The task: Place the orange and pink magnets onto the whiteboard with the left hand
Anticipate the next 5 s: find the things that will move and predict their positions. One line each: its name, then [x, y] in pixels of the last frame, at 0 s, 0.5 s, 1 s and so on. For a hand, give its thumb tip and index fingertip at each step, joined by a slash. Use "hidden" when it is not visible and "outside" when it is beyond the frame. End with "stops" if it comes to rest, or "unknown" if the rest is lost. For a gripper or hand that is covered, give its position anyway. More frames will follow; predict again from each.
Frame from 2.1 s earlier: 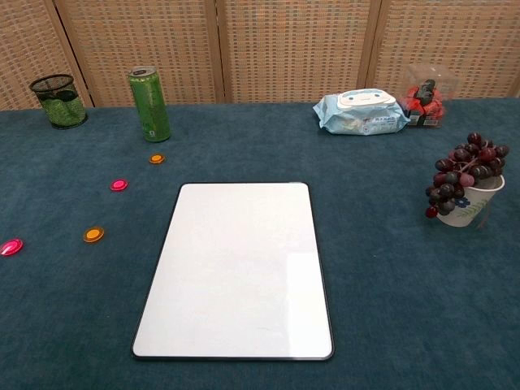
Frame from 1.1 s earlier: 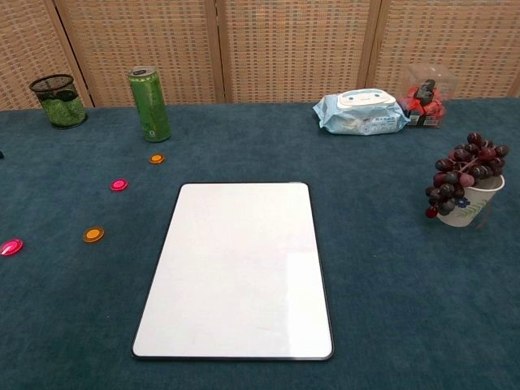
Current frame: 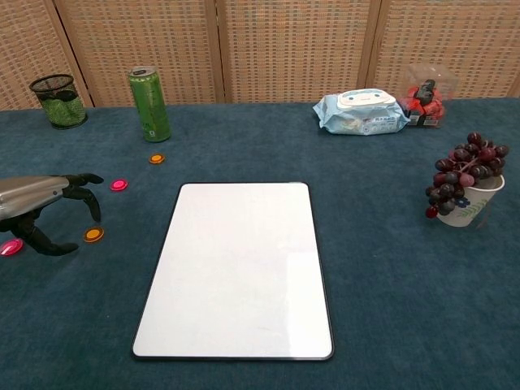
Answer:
orange round magnet: [93, 235] [93, 235] [93, 230] [149, 193] [205, 195] [221, 204] stops
left robot hand: [77, 246]/[98, 220] [87, 244]/[101, 227] [86, 239]/[99, 222] [144, 202]/[155, 186] [201, 202]/[215, 178] [205, 198]/[226, 154] [174, 179]/[192, 132] [142, 166]/[152, 127] [153, 167]/[173, 150] [155, 163]/[180, 154] [161, 169]/[187, 162]

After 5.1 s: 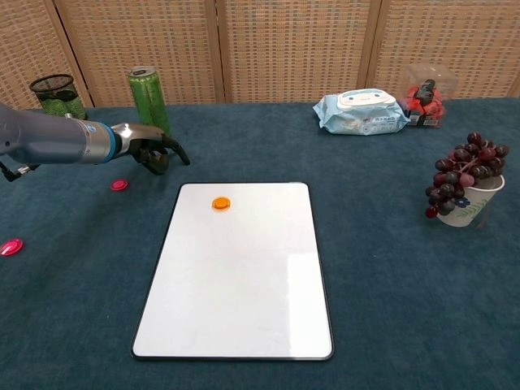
orange round magnet: hidden hidden [144, 186] [145, 187] [145, 187] [145, 187] [145, 187] [162, 176] [202, 186] [218, 217] [216, 226]
left robot hand: [162, 171]/[188, 164] [147, 184]/[179, 180] [139, 190]/[170, 175] [133, 182]/[154, 147] [126, 186]/[143, 162] [135, 193]/[148, 176] [141, 195]/[151, 180] [158, 183]/[168, 169] [198, 195]/[210, 180] [213, 227]/[226, 212] [211, 235]/[224, 220]

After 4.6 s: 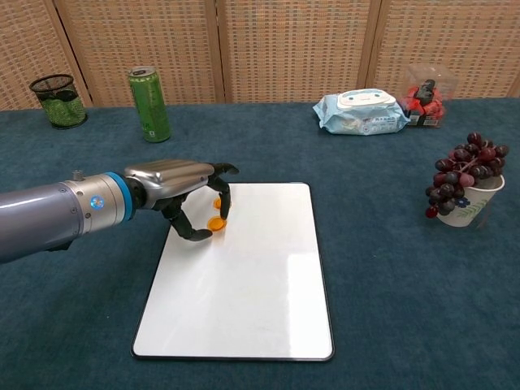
orange round magnet: [216, 223] [216, 226] [214, 230] [212, 235] stops
pink round magnet: hidden hidden hidden hidden [119, 185] [119, 185] [119, 185] [119, 185] [118, 185] [113, 182] [129, 173]
left robot hand: [211, 233]/[224, 219] [211, 236]/[224, 221] [208, 240]/[222, 224] [205, 241]/[227, 215] [179, 208]/[205, 178] [121, 181]/[141, 154] [109, 188]/[125, 164] [113, 192]/[126, 173] [118, 193]/[128, 179] [115, 191]/[122, 179] [130, 182]/[137, 170]

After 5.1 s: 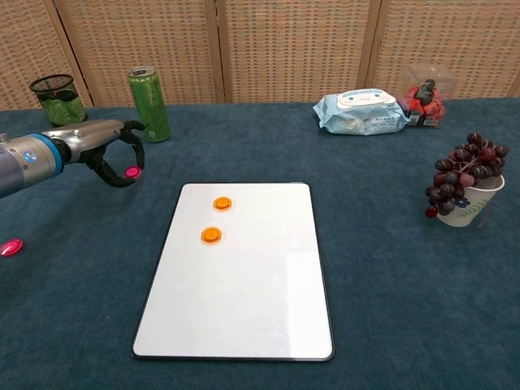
pink round magnet: [132, 171] [175, 192] [183, 207] [189, 215] stops
left robot hand: [134, 180]/[141, 168] [176, 202]/[186, 188] [184, 217]/[194, 203] [191, 224]/[200, 211] [191, 221]/[209, 196] [132, 219]/[158, 183] [32, 238]/[65, 198] [2, 250]/[18, 210] [0, 260]/[16, 227] [2, 262]/[21, 236] [4, 261]/[24, 239]

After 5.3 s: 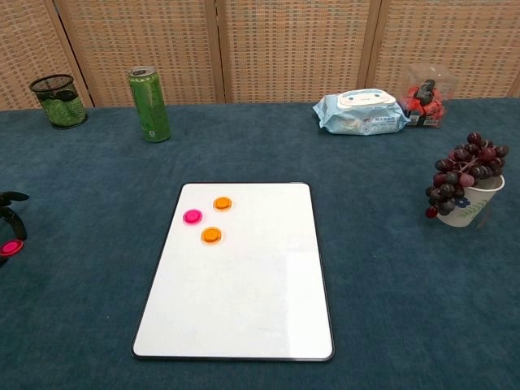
pink round magnet: [11, 247] [9, 250] [15, 233] [96, 187] [173, 192] [233, 208] [243, 212] [245, 215] stops
left robot hand: [6, 259]/[24, 240] [5, 260]/[20, 242] [12, 243]/[27, 225] [92, 197]/[107, 181] [171, 202]/[182, 186] [232, 218]/[241, 203] [243, 222]/[250, 207] [245, 224]/[252, 209] [247, 225]/[260, 202] [190, 196]/[211, 142] [96, 149]/[119, 51]

